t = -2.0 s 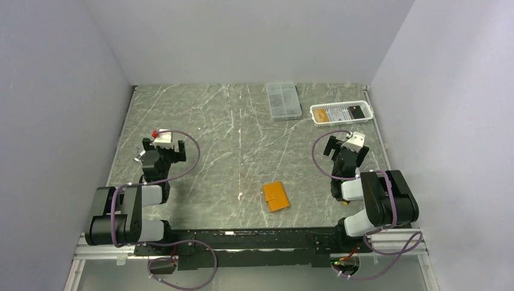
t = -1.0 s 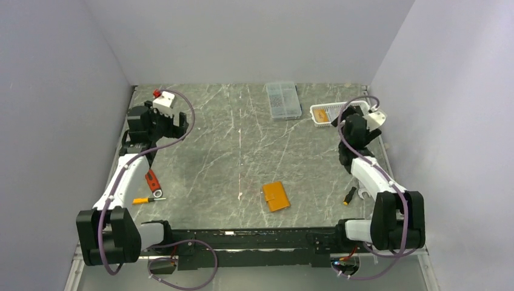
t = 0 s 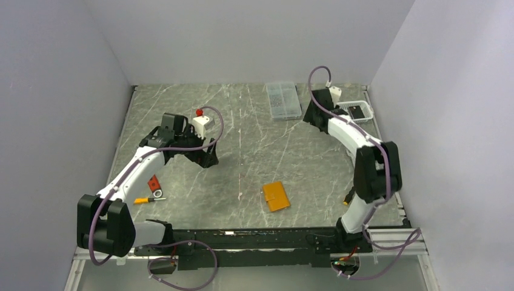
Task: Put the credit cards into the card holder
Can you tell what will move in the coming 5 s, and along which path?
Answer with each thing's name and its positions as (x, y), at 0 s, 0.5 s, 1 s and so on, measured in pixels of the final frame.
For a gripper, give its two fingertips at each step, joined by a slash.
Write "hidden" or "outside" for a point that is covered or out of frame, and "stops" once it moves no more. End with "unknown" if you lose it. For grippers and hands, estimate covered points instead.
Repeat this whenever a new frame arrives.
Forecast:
white plastic basket: (341, 113) (341, 113) (341, 113) (342, 114) (342, 121) (335, 133) (307, 141) (281, 141) (270, 138) stops
silver credit card: (338, 114) (338, 114) (338, 114) hidden hidden hidden hidden hidden hidden hidden (266, 137)
gold credit card: hidden hidden hidden (321, 116) hidden (316, 133) (288, 143) (262, 142) (249, 138) stops
black credit card: (356, 112) (356, 112) (356, 112) (357, 113) (358, 116) hidden hidden hidden hidden hidden (287, 137)
robot's left gripper: (203, 151)/(218, 161) (202, 149)/(218, 159) (203, 150)/(218, 160) (201, 149)/(217, 160) (201, 149)/(216, 159) (199, 148)/(215, 159) (196, 149)/(212, 160) (188, 150)/(205, 160) (186, 153)/(203, 163) (190, 156)/(205, 166) (210, 166)/(221, 179)
robot's right gripper: (309, 119)/(322, 124) (307, 123)/(318, 126) (309, 108)/(319, 110) (309, 115)/(317, 117) (313, 121)/(316, 122) (302, 133)/(306, 134) (274, 145)/(277, 145) (247, 145)/(250, 145) (230, 136)/(240, 137) (244, 146)/(262, 145) (265, 197)/(287, 193)

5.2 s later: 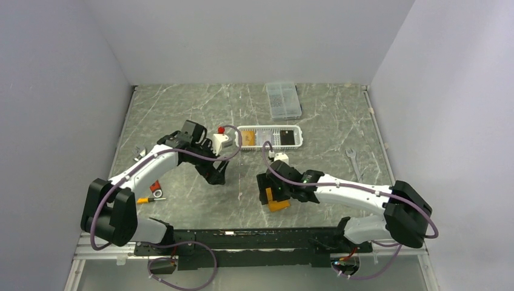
orange card holder: (275, 196) (275, 196) (275, 192) (269, 174) (251, 177) (235, 182) (234, 178) (235, 172) (236, 162) (237, 159) (238, 158)
robot's left gripper: (213, 169)/(224, 182) (216, 163)/(227, 177) (215, 161)/(226, 175) (220, 157)/(230, 172) (230, 161)/(229, 182) (230, 164)/(224, 186) (227, 175)/(226, 177) (228, 171)/(229, 172) (233, 162)/(234, 162) (234, 160)/(235, 160) (233, 156)/(234, 156)
robot's right gripper: (261, 198)/(282, 193) (263, 204)/(280, 197) (273, 196)/(273, 196) (269, 179)/(269, 179) (252, 182)/(252, 182) (242, 180)/(243, 180) (241, 175)/(241, 175) (249, 156)/(260, 149) (246, 172)/(257, 162) (237, 168)/(247, 157) (238, 161)/(246, 154)

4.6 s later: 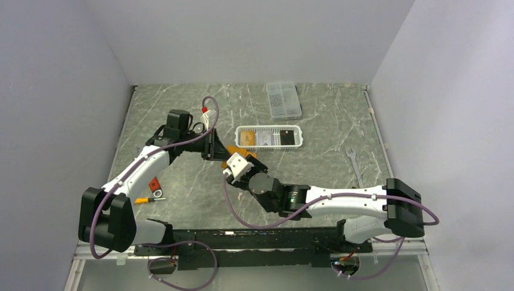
orange card holder: (238, 159) (238, 158) (237, 157) (235, 157) (235, 157) (236, 155) (235, 156) (236, 163) (243, 177) (243, 179) (245, 172)
robot's left gripper: (234, 159)/(234, 159) (233, 156)/(234, 156) (232, 158)/(233, 158) (231, 157)/(231, 157) (231, 158)/(231, 157) (231, 156)/(231, 156) (231, 154)/(231, 154) (231, 162)/(231, 162) (237, 175)/(237, 176) (237, 178)/(236, 178) (236, 173)/(236, 181)
robot's right gripper: (236, 168)/(246, 157) (242, 157)/(248, 151) (242, 156)/(254, 145) (240, 161)/(251, 149) (236, 161)/(245, 149) (237, 155)/(239, 152) (239, 150)/(239, 150) (237, 148)/(248, 137) (249, 146)/(256, 129) (241, 173)/(241, 161) (239, 170)/(239, 170)

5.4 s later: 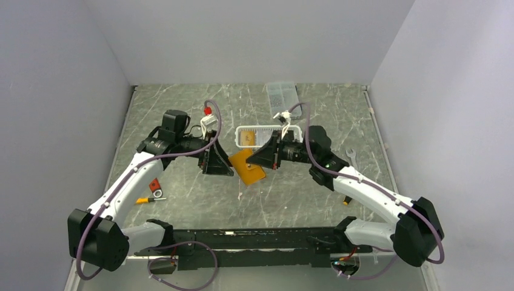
orange card holder: (247, 166) (242, 148) (237, 145) (234, 144) (230, 145) (230, 145) (230, 142) (229, 140) (228, 138) (229, 141) (238, 157)
robot's left gripper: (233, 164)/(233, 172) (234, 154)/(234, 156) (235, 151)/(234, 151) (232, 146)/(232, 146) (229, 150)/(229, 150) (229, 151)/(229, 151) (229, 149)/(229, 149) (229, 147)/(229, 147) (229, 145)/(229, 145) (230, 149)/(230, 149) (235, 157)/(235, 157)
robot's right gripper: (247, 159)/(247, 158) (244, 138)/(244, 137) (240, 137)/(240, 137) (240, 136)/(250, 134) (233, 149)/(248, 136) (235, 153)/(244, 142) (233, 145)/(237, 140) (232, 143)/(232, 143) (233, 140)/(234, 139) (245, 126)/(245, 126) (256, 133)/(257, 133)

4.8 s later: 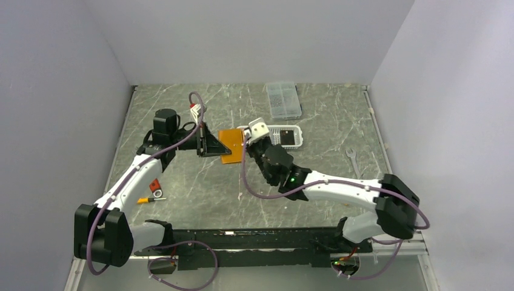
orange card holder: (231, 145) (249, 176) (254, 186) stops
robot's left gripper: (230, 152)/(230, 152) (246, 181)/(246, 181) (247, 190)/(255, 189) (238, 165)/(246, 171) (227, 139)/(236, 143) stops
robot's right gripper: (248, 128)/(248, 128) (275, 160)/(276, 160) (291, 138)/(292, 139) (265, 126)/(279, 127) (262, 136)/(278, 137) (263, 136)/(274, 137) (270, 136)/(275, 137) (266, 136)/(279, 139) (267, 137)/(275, 139) (272, 135)/(273, 136) (273, 130)/(273, 130)

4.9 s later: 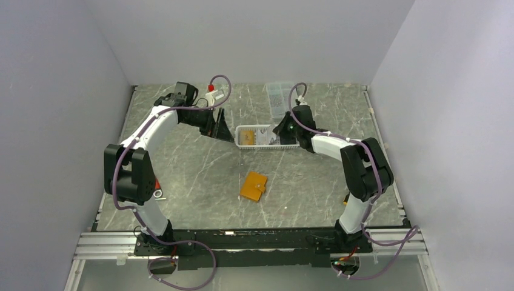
silver credit card: (266, 134) (265, 128) (262, 124) (259, 127) (257, 129) (255, 130) (259, 121) (262, 133) (257, 181) (263, 187) (269, 191)
robot's left gripper: (225, 138)/(234, 140) (231, 138)/(240, 137) (249, 127)/(253, 125) (255, 127)/(256, 126) (254, 127)/(254, 127) (254, 127)/(254, 127) (250, 132)/(249, 132) (250, 145)/(253, 147) (230, 163)/(234, 169) (221, 162)/(226, 169) (228, 170)/(233, 177)
robot's right gripper: (274, 131)/(274, 131) (271, 124)/(271, 124) (267, 124)/(267, 124) (262, 125)/(262, 125) (259, 127)/(260, 128) (255, 130)/(255, 130) (260, 122)/(260, 122) (265, 133)/(265, 133) (255, 178)/(255, 178) (263, 182)/(263, 182) (269, 185)/(270, 185)

